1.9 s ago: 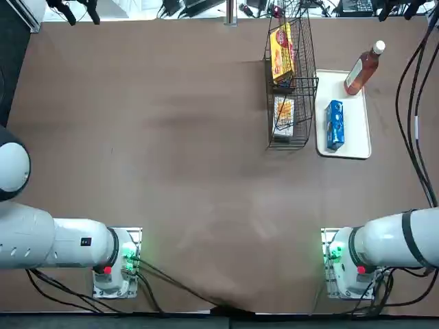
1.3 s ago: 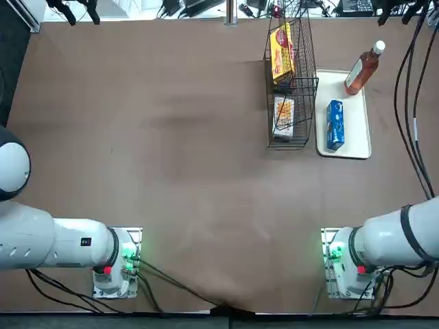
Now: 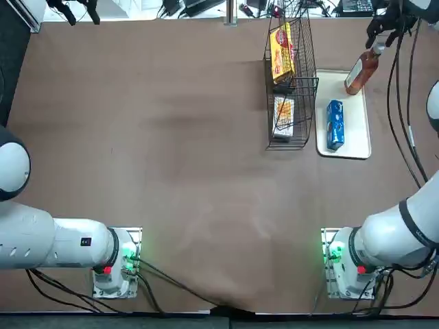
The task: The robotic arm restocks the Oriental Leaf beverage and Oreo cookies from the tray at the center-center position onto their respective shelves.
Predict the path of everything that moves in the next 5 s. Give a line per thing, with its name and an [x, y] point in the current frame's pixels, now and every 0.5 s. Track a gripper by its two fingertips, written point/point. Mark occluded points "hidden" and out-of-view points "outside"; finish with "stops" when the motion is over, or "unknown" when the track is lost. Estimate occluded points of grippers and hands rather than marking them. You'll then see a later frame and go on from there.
amber tea bottle with white cap: [363, 69] [363, 69] [362, 71] [361, 64] [361, 50] [363, 38] [358, 38] [343, 48] [329, 59] [316, 73] [306, 80]
right gripper: [368, 47]/[388, 46] [364, 55]/[383, 53] [366, 55]/[379, 57] [365, 49]/[379, 50] [367, 32]/[381, 35] [377, 15]/[388, 24] [377, 14]/[385, 28] [361, 28]/[369, 42] [346, 40]/[353, 55] [333, 54]/[340, 68] [321, 60]/[329, 74]

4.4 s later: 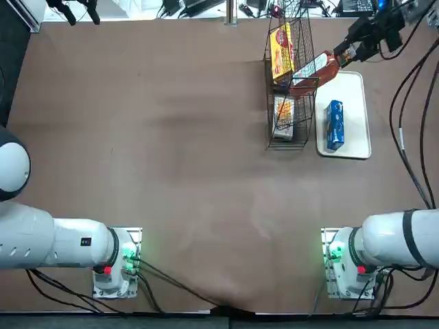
amber tea bottle with white cap: [318, 71] [307, 79] [300, 83] [297, 85] stops
right gripper: [335, 52]/[342, 66] [323, 59]/[331, 73] [315, 63]/[323, 77] [312, 65]/[322, 78] [316, 62]/[327, 77] [323, 61]/[336, 76] [335, 64]/[348, 77] [339, 74]/[353, 85] [337, 90]/[352, 98] [335, 102]/[351, 109] [334, 109]/[349, 115]

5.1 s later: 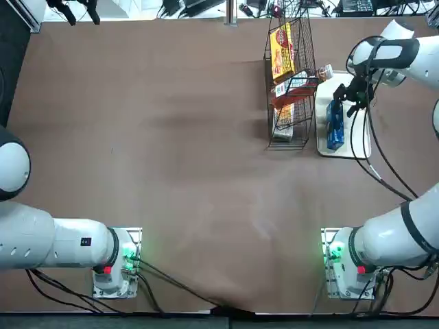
blue Oreo cookie box: [335, 125] [335, 125] [335, 125] [337, 127] [343, 114] [364, 75] [377, 37] [355, 22] [331, 16] [312, 21] [294, 30]
right gripper: [333, 110]/[348, 116] [327, 112]/[343, 118] [327, 116]/[342, 121] [329, 123]/[342, 121] [336, 109]/[348, 107] [356, 70]/[371, 68] [368, 31]/[386, 25] [347, 10]/[364, 6] [324, 2]/[341, 1] [304, 7]/[325, 8] [299, 3]/[319, 18]

